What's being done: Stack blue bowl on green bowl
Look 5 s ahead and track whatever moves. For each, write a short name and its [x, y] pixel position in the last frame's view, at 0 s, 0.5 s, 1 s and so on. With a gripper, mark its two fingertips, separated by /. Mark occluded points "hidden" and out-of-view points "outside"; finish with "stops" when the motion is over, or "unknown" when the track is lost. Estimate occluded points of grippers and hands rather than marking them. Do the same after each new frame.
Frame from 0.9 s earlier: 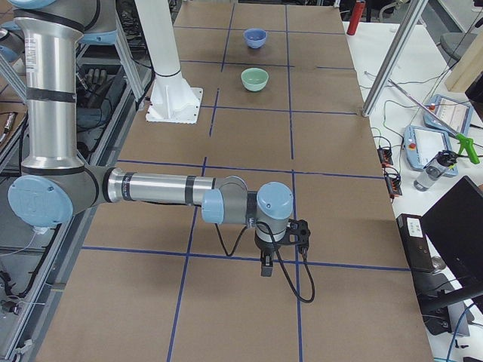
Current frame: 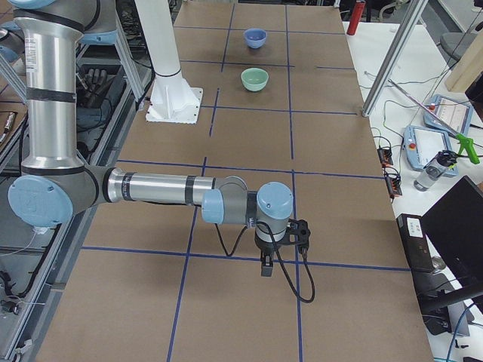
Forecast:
blue bowl: [255, 38] [255, 38] [255, 38] [255, 38] [256, 37] [257, 36] [257, 45] [256, 56] [256, 67] [257, 70] [259, 74]
left gripper: outside outside [263, 22]/[263, 20] [260, 29]/[260, 27] [258, 31]/[258, 29] [259, 29]/[259, 27] [257, 38]/[257, 36] [254, 48]/[254, 47] [252, 59]/[252, 57] [254, 62]/[254, 61] [255, 65]/[255, 64]

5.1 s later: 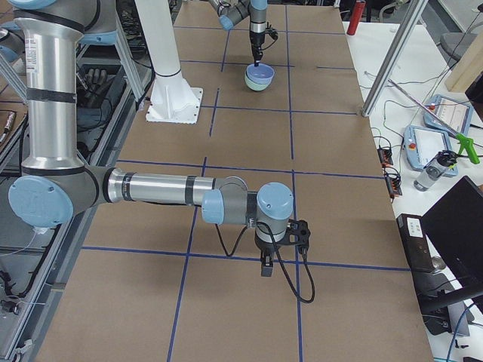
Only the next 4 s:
left gripper: [256, 66]/[256, 65] [254, 67]/[254, 66] [251, 69]/[251, 66] [257, 49]/[257, 46] [263, 28]/[263, 26] outside outside outside outside

